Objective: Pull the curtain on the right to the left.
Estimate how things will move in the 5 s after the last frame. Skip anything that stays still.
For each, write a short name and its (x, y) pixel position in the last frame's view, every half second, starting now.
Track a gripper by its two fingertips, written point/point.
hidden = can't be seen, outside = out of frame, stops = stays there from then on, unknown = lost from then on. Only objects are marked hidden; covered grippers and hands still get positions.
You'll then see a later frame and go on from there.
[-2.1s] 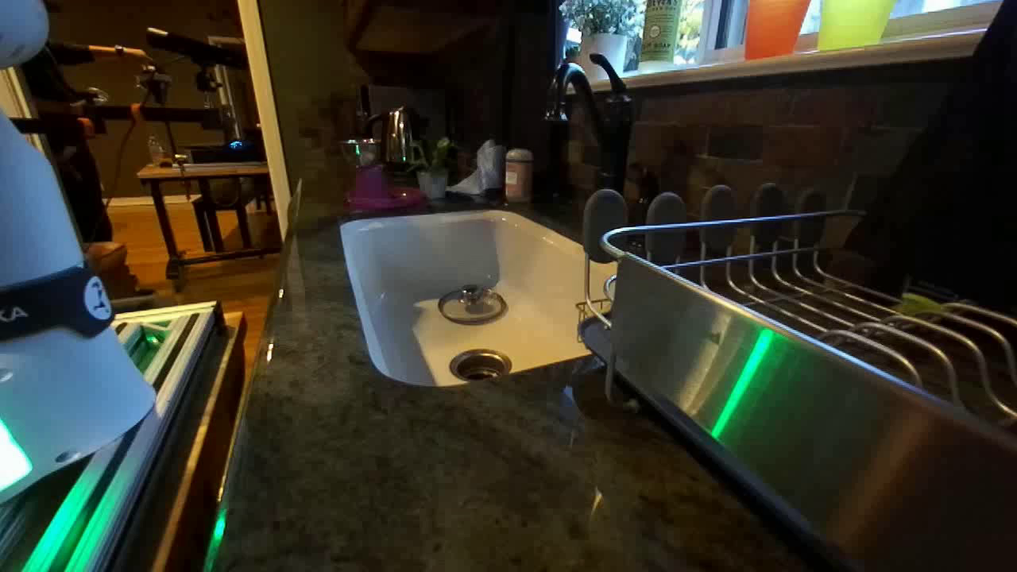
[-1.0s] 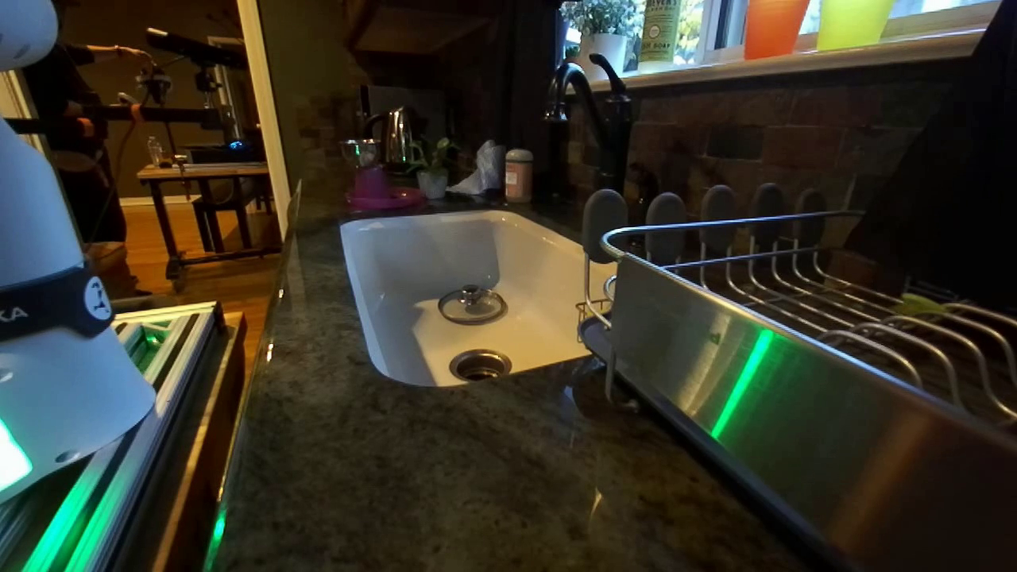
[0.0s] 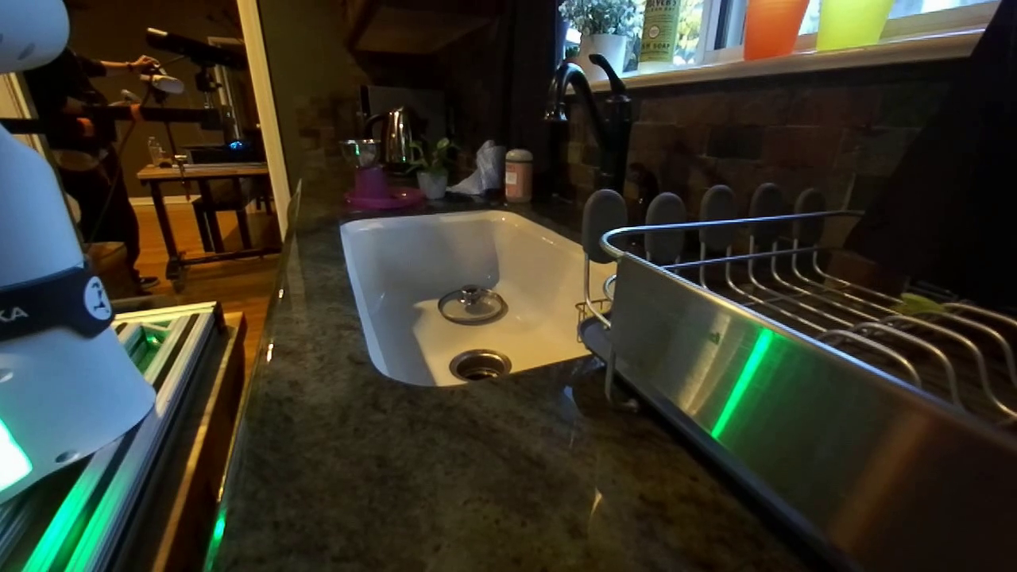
black curtain: (958, 203) (958, 203) (958, 203) (958, 203) (958, 203) (958, 203) (959, 201) (959, 193) (941, 130) (911, 115) (916, 119)
black robot gripper: outside outside (674, 22)/(728, 6) outside outside outside (900, 77)/(951, 115) (901, 112)/(960, 142) (884, 83)/(958, 105) (812, 81)/(900, 94) (818, 94)/(914, 101)

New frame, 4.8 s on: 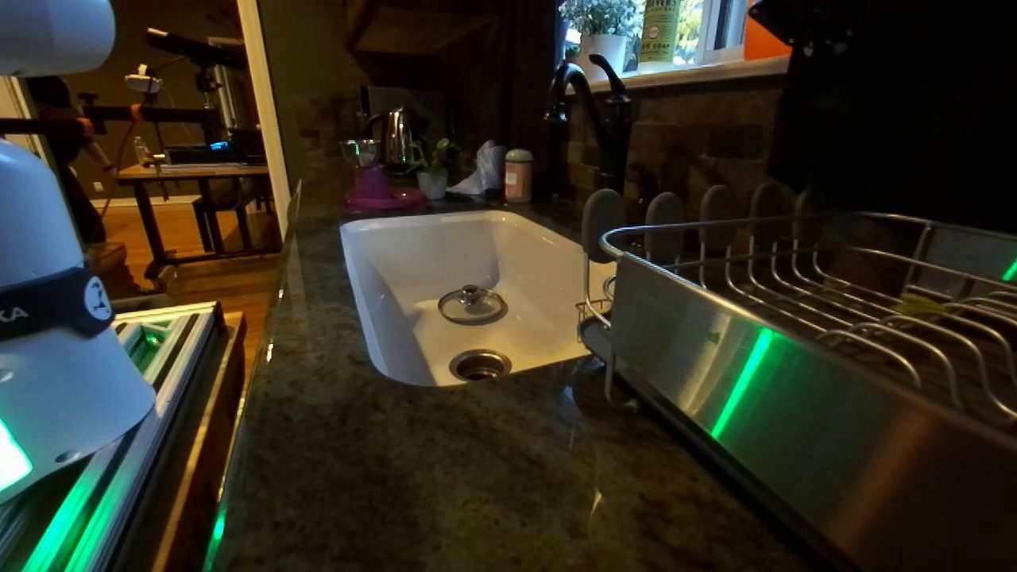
black robot gripper: (803, 89)/(899, 98) (841, 101)/(935, 104) (802, 116)/(908, 120) (802, 141)/(910, 147) (821, 154)/(919, 160) (828, 150)/(913, 156) (817, 149)/(903, 156) (774, 122)/(866, 127) (720, 97)/(810, 104) (688, 96)/(781, 101) (714, 108)/(825, 111)

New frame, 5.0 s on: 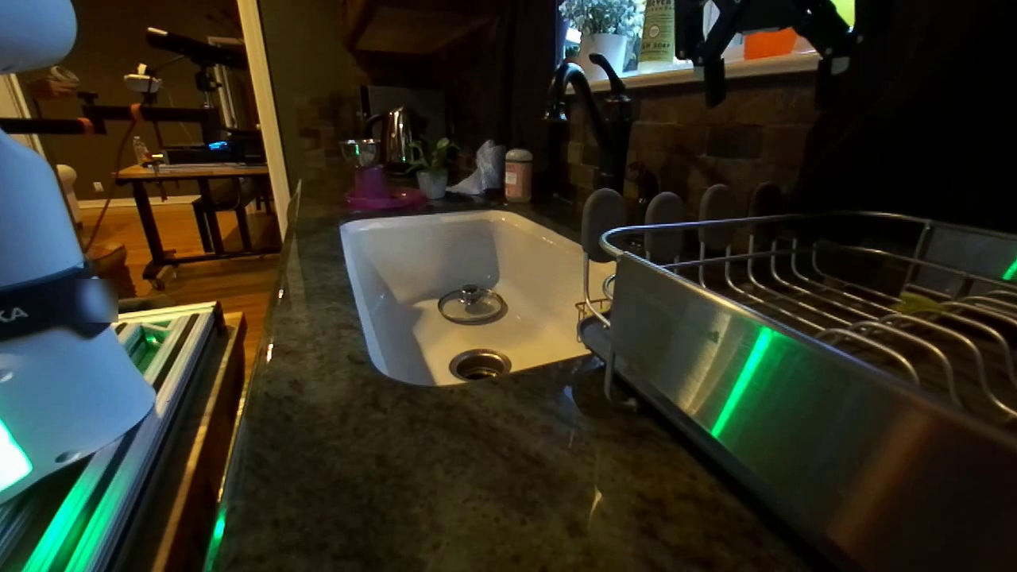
black robot gripper: (714, 108)/(825, 111) (775, 110)/(893, 116) (799, 98)/(912, 108) (796, 152)/(912, 152) (813, 179)/(906, 176) (833, 167)/(894, 162) (844, 143)/(904, 144) (847, 132)/(908, 138) (813, 174)/(888, 178) (754, 169)/(844, 168) (691, 122)/(781, 116)

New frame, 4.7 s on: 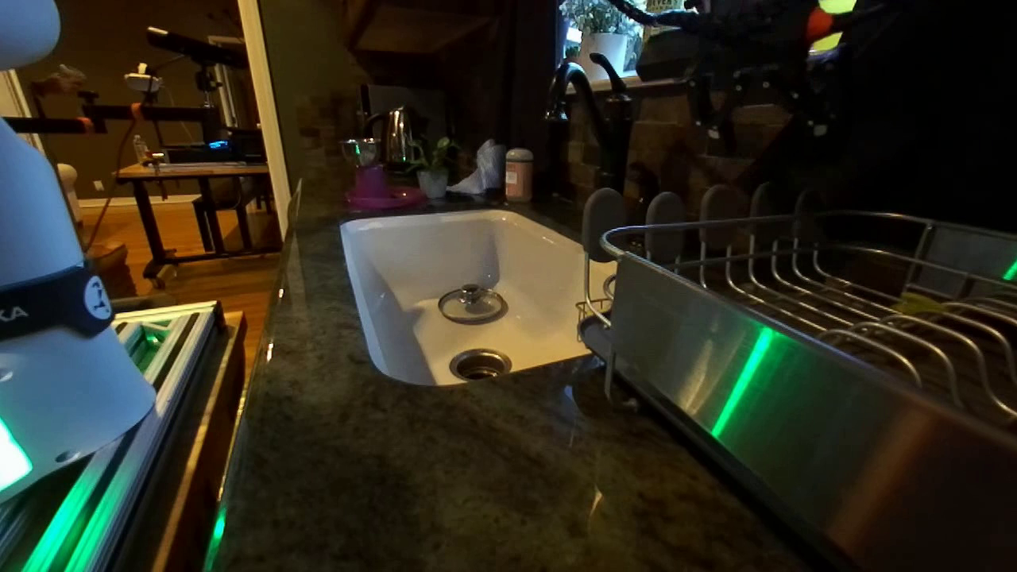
black robot gripper: (718, 153)/(815, 148) (666, 95)/(751, 88) (621, 45)/(696, 37) outside outside outside outside outside outside outside outside

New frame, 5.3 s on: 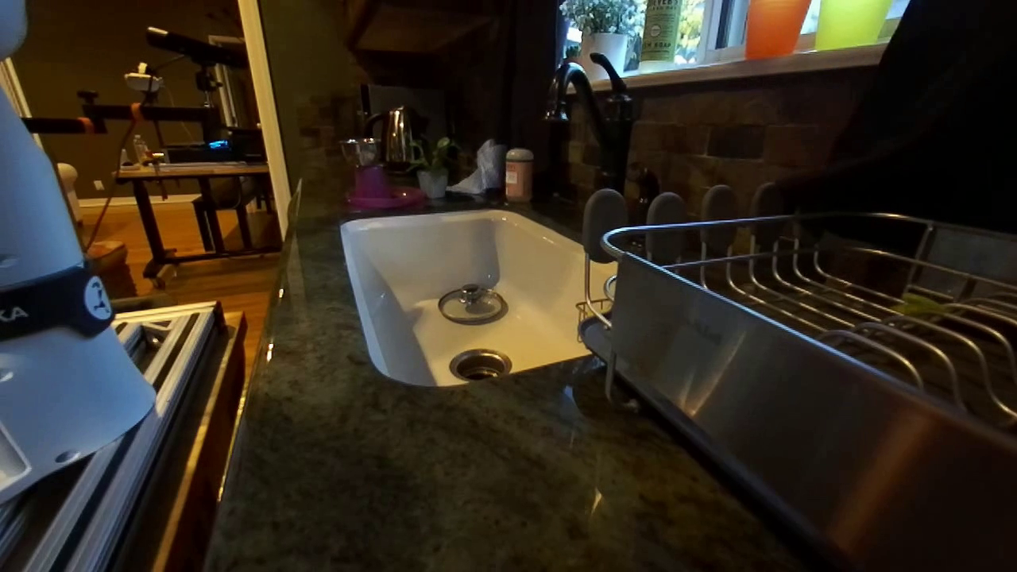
black curtain: (930, 124) (926, 121) (926, 122) (936, 127) (944, 132) hidden hidden (934, 130) (946, 147) (957, 163) (967, 178)

